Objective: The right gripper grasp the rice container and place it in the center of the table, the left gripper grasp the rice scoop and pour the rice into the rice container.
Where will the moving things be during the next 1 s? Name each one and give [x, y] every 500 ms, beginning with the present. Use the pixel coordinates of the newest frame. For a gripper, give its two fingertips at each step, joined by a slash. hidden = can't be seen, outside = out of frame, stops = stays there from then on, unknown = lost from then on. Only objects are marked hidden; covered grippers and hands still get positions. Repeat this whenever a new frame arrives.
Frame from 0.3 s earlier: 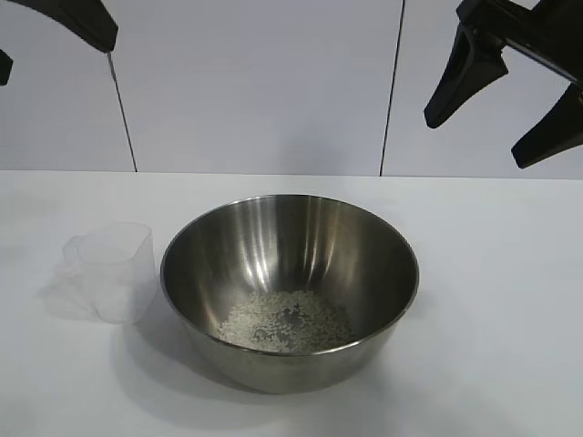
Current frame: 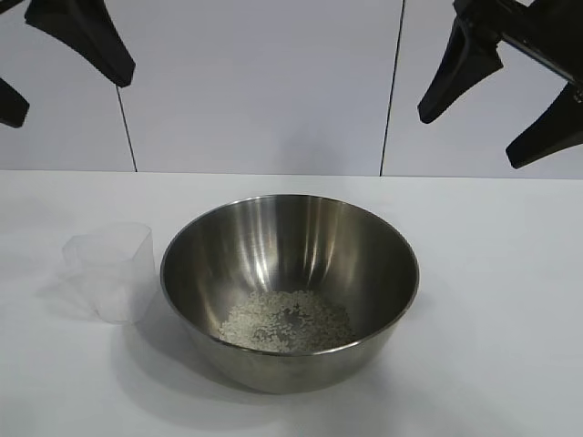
left gripper: [128, 85]/[22, 125] [187, 79]/[90, 136] [201, 77]/[108, 142]

